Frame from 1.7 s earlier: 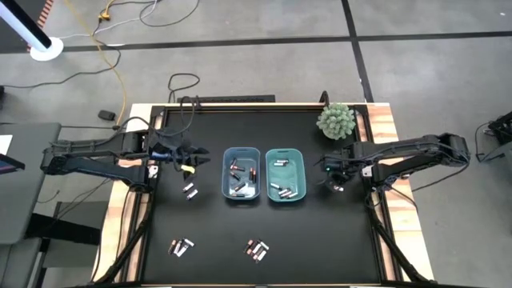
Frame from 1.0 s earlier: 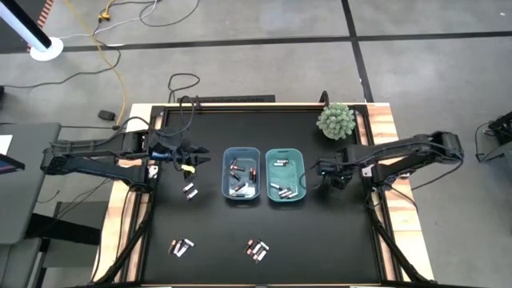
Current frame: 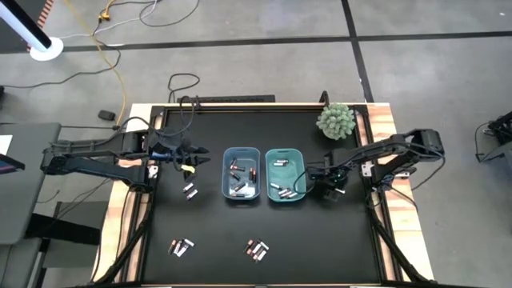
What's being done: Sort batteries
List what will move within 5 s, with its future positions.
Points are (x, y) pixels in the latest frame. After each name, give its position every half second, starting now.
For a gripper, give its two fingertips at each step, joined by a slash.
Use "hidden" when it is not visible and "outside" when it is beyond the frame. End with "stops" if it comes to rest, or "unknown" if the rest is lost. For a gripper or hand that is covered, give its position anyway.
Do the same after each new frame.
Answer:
black and copper battery: hidden (317, 179) (283, 176) (247, 173) (238, 172) (238, 171) (239, 168) stops
right gripper: (333, 184)/(333, 189) (321, 179)/(322, 184) (282, 173)/(284, 178) (247, 171)/(248, 176) (238, 170)/(239, 175) (238, 168)/(239, 176) (240, 165)/(242, 175) (274, 166)/(276, 176) (324, 178)/(328, 188) (336, 184)/(340, 194) (336, 184)/(339, 194)

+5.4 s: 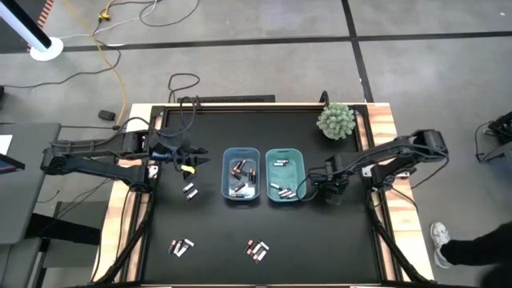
silver and black battery: hidden hidden hidden (322, 174) (282, 171) (281, 176) (282, 175) (284, 172) (286, 169) stops
right gripper: (337, 185)/(338, 194) (338, 186)/(337, 192) (336, 187)/(336, 193) (322, 172)/(323, 178) (282, 169)/(282, 174) (281, 174)/(280, 179) (282, 171)/(281, 180) (293, 169)/(294, 179) (309, 175)/(313, 185) (324, 186)/(329, 198) (327, 191)/(336, 204)

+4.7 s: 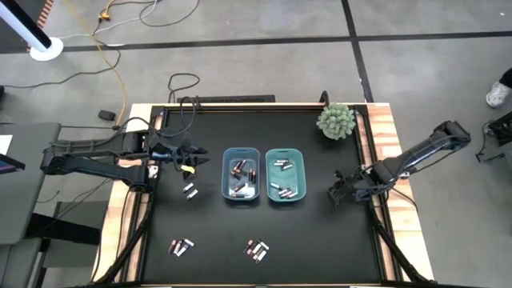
right gripper: (330, 190)/(336, 203) (325, 192)/(335, 204) (320, 191)/(330, 202) (316, 187)/(320, 200) (318, 174)/(312, 188) (311, 171)/(307, 185) (306, 167)/(306, 182) (304, 165)/(306, 181) (303, 165)/(305, 180) stops

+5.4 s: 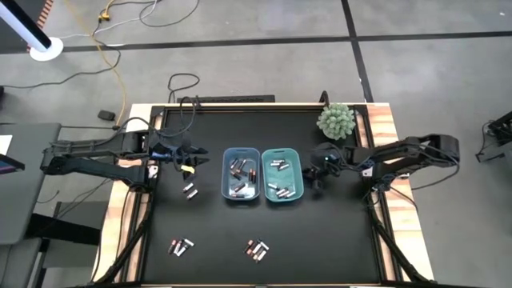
left gripper: (210, 159)/(208, 151) (210, 159)/(208, 151) (210, 159)/(208, 151) (210, 159)/(208, 151) (210, 159)/(208, 151) (210, 159)/(208, 151) (210, 159)/(208, 151) (210, 159)/(208, 151) (211, 158)/(209, 150) (212, 161)/(210, 154) (205, 180)/(207, 174)
right gripper: (303, 171)/(305, 176) (303, 165)/(304, 170) (302, 159)/(304, 164) (260, 166)/(262, 170) (243, 171)/(244, 176) (237, 172)/(239, 179) (241, 169)/(243, 178) (260, 172)/(263, 182) (296, 186)/(300, 195) (315, 190)/(315, 197) (320, 188)/(319, 194)

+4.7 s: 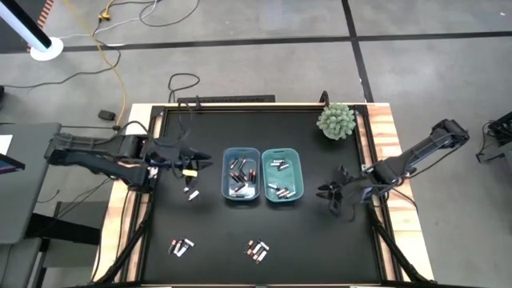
silver and black battery: (188, 187) (188, 187) hidden hidden hidden hidden (195, 181) (219, 171) (270, 171) (282, 180) (280, 181)
left gripper: (213, 163)/(211, 157) (200, 192)/(205, 185) (190, 198)/(198, 190) (188, 196)/(195, 189) (187, 193)/(194, 187) (187, 190)/(193, 186) (193, 184)/(198, 180) (217, 173)/(221, 169) (269, 174)/(273, 170) (280, 182)/(284, 178) (280, 185)/(284, 179)

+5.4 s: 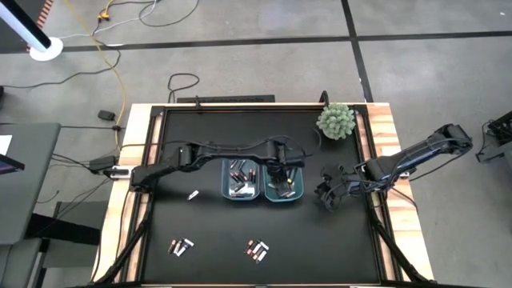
silver and black battery: (193, 195) (193, 195) (193, 195) (193, 195) (193, 195) (193, 195) (195, 194) (209, 185) (244, 173) (285, 175) (287, 182)
left gripper: (279, 186)/(285, 178) (248, 191)/(255, 182) (213, 199)/(220, 191) (185, 206)/(193, 198) (187, 203)/(195, 195) (189, 200)/(196, 194) (193, 197)/(197, 192) (208, 188)/(211, 183) (243, 175)/(247, 171) (284, 177)/(288, 173) (284, 184)/(289, 180)
right gripper: (317, 186)/(314, 191) (317, 187)/(315, 192) (318, 187)/(315, 192) (317, 187)/(315, 192) (316, 187)/(313, 192) (315, 188)/(313, 193) (315, 188)/(313, 193) (315, 188)/(313, 193) (316, 189)/(313, 195) (317, 192)/(315, 199) (319, 197)/(317, 204)

